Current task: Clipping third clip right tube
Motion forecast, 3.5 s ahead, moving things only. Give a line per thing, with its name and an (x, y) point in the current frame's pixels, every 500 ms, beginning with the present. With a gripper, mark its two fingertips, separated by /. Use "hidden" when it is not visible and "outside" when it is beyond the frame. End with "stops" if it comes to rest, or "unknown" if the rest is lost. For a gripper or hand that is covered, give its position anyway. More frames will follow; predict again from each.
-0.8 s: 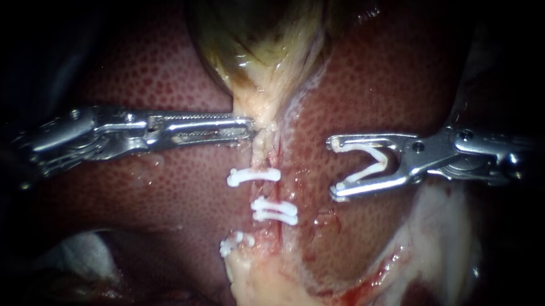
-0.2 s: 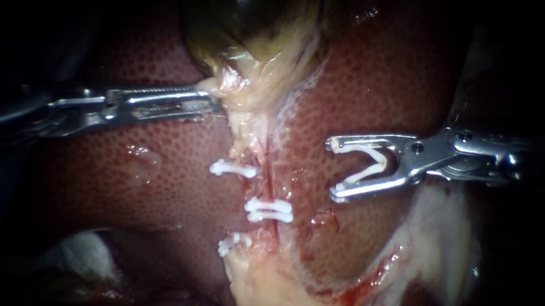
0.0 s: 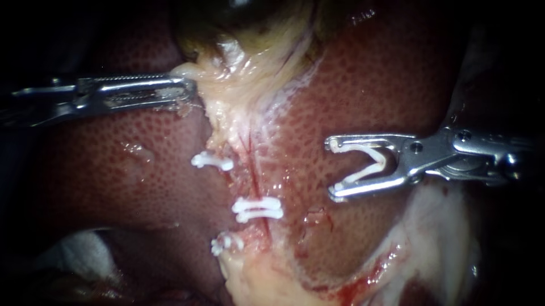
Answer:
white surgical clip: (362, 164) (336, 172) (301, 176) (265, 182) (252, 192) (256, 187) (254, 181) (254, 179)
right gripper: (325, 143)/(330, 196) (301, 150)/(303, 202) (272, 154)/(269, 202) (243, 162)/(235, 206) (225, 176)/(222, 220) (228, 171)/(224, 212) (224, 175)/(223, 190) (224, 177)/(224, 185)

